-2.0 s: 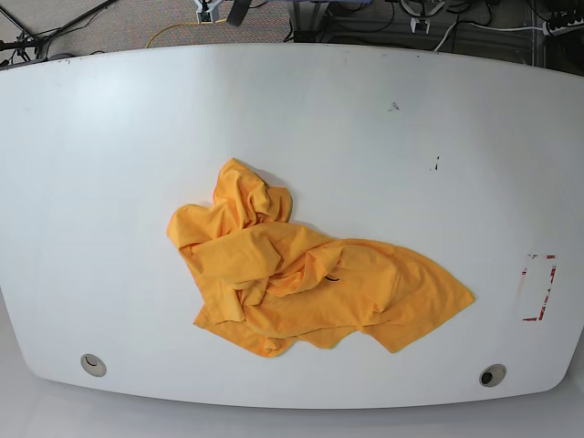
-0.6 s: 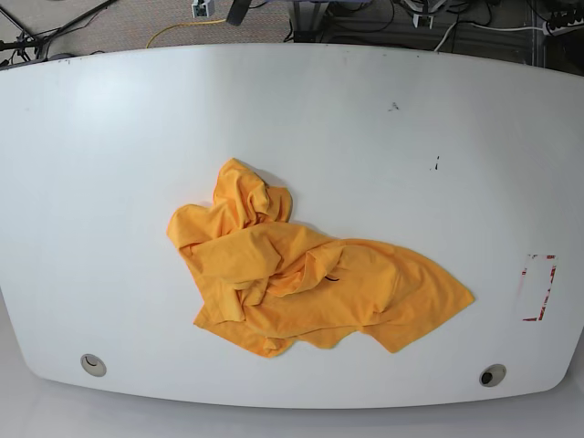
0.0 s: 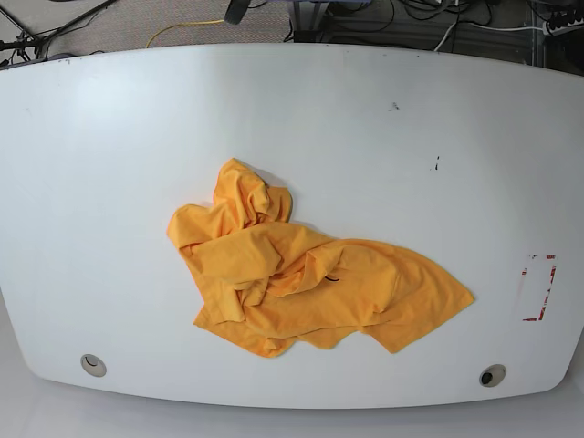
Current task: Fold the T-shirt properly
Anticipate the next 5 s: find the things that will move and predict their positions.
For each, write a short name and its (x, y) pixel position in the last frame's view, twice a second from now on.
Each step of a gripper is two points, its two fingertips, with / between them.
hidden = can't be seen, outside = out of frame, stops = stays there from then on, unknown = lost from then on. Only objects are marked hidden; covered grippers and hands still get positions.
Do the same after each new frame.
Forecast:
orange T-shirt: (306, 276) (306, 276) (306, 276) (306, 276) (306, 276) (306, 276) (306, 276) (306, 276) (305, 277) (300, 277) (289, 283)
robot's left gripper: outside (492, 35)/(458, 29) (505, 88)/(467, 83) (517, 124)/(462, 120) (516, 123)/(461, 119) (520, 118)/(466, 116) (524, 114)/(471, 115) (524, 114)/(471, 115) (524, 114)/(471, 115) (524, 115)/(471, 116) (481, 162)/(425, 158)
robot's right gripper: outside outside (217, 36)/(216, 36) (213, 106)/(207, 108) (228, 192)/(212, 198) (289, 218)/(263, 239) (323, 236)/(302, 261) (328, 254)/(308, 278) (331, 249)/(315, 267) (325, 271)/(324, 271) (333, 351)/(332, 352)

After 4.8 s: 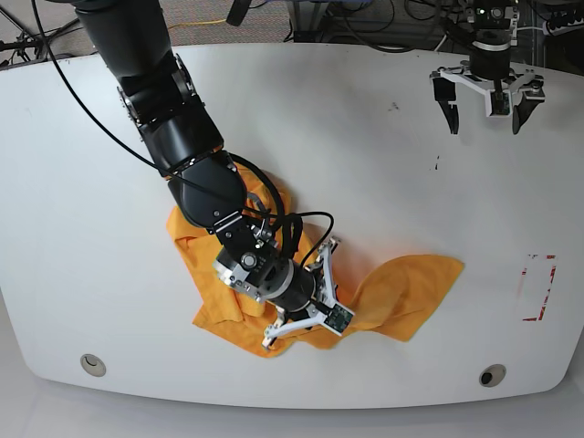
orange T-shirt: (294, 276) (281, 292) (271, 304) (268, 307) (265, 313) (273, 308) (286, 297) (310, 295) (371, 333) (401, 374) (359, 315)
robot's left gripper: (513, 136)/(458, 136) (420, 190)/(364, 178) (332, 195)/(283, 166) (278, 199)/(235, 167) (254, 200)/(218, 168) (249, 200)/(248, 200) (318, 198)/(317, 198) (433, 220)/(431, 219) (545, 291)/(544, 291) outside (552, 299)/(550, 298)
robot's right gripper: (338, 314)/(337, 315) (318, 384)/(317, 385) outside outside outside outside outside outside outside outside outside

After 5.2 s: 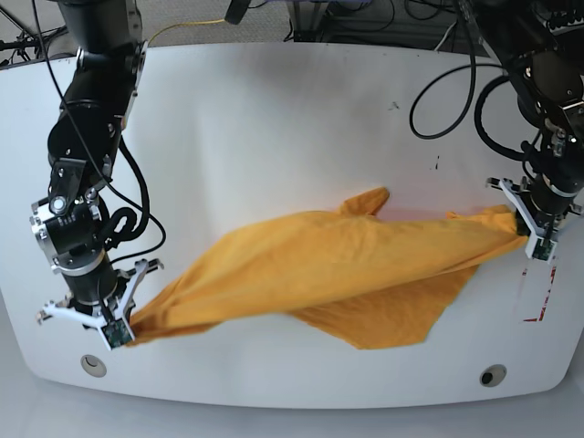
orange T-shirt: (342, 270) (345, 217) (345, 204) (345, 191) stops
robot's left gripper: (530, 245)/(528, 244) (503, 154)/(501, 153) (500, 122)/(499, 121) (500, 120)/(499, 120) (501, 117)/(500, 116) stops
robot's right gripper: (121, 361)/(120, 361) (111, 227)/(110, 227) (121, 157)/(120, 157) (120, 138)/(114, 138) (160, 146)/(132, 154) (200, 160)/(174, 174) (255, 174)/(231, 195) (297, 187)/(277, 209) (321, 192)/(303, 209) (304, 207)/(289, 217) (285, 222)/(284, 223)

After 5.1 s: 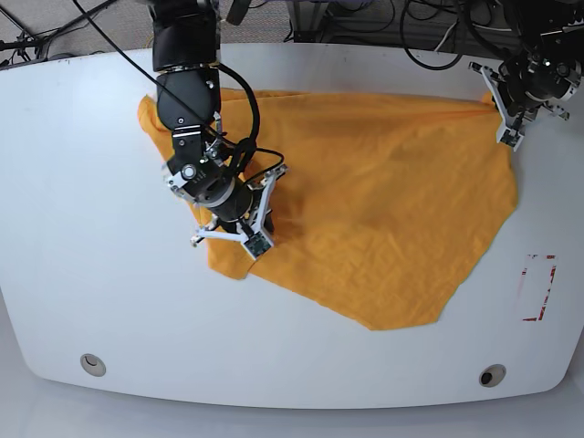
orange T-shirt: (349, 190) (340, 190) (325, 193) (322, 195) (323, 198) (323, 198) (323, 198) (323, 198) (322, 199) (320, 205) (324, 210)
robot's left gripper: (500, 115)/(499, 114) (500, 112)/(499, 111) (500, 111)/(499, 111) (499, 112)/(498, 111) (501, 123)/(500, 123) (522, 122)/(486, 101) (543, 182)/(504, 164) (537, 242)/(497, 227) (472, 228)/(463, 227) (481, 196)/(472, 195) (463, 158)/(454, 158)
robot's right gripper: (278, 227)/(276, 228) (165, 273)/(163, 274) (110, 296)/(109, 297) (107, 295)/(81, 305) (109, 252)/(76, 260) (149, 210)/(114, 217) (151, 153)/(117, 155) (159, 125)/(130, 125) (155, 149)/(148, 149) (155, 175)/(150, 175) (165, 227)/(160, 228)

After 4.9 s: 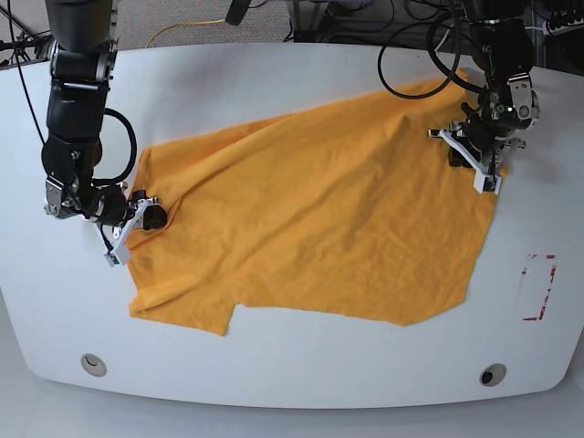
orange T-shirt: (324, 210) (326, 208) (328, 207) (326, 205) (313, 196) (297, 186) (297, 189) (302, 198) (326, 227) (334, 232) (332, 232)
robot's left gripper: (464, 165)/(454, 164) (469, 137)/(459, 136) (470, 146)/(460, 145) (477, 151)/(467, 150) (481, 158)/(471, 158) (488, 169)/(479, 168) (467, 189)/(458, 185) (441, 198)/(432, 195) (460, 210)/(451, 207) stops
robot's right gripper: (163, 218)/(157, 219) (152, 230)/(134, 231) (134, 175)/(112, 173) (179, 178)/(162, 176) (157, 156)/(156, 156) (130, 166)/(129, 166) (147, 164)/(146, 164) (145, 176)/(144, 176) (170, 241)/(170, 241) (238, 262)/(215, 266) (183, 221)/(157, 225)

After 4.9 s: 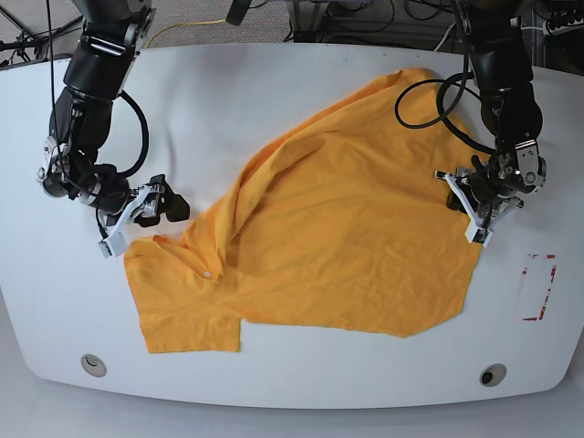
orange T-shirt: (332, 232) (332, 232) (329, 229) (326, 226) (307, 199) (299, 175) (320, 168) (329, 160) stops
robot's left gripper: (459, 207)/(450, 204) (458, 206)/(450, 203) (459, 206)/(450, 203) (459, 205)/(451, 202) (465, 193)/(457, 191) (472, 180)/(464, 178) (482, 152)/(474, 150) (492, 129)/(477, 123) (512, 144)/(476, 128) (563, 170)/(525, 163) (559, 203)/(526, 208)
robot's right gripper: (190, 227)/(165, 232) (197, 232)/(171, 236) (242, 229)/(215, 237) (213, 224)/(212, 224) (168, 160)/(167, 160) (153, 113)/(152, 113) (139, 118)/(105, 116) (129, 182)/(103, 175) (145, 205)/(121, 196) (165, 212)/(142, 205) (155, 206)/(154, 206)

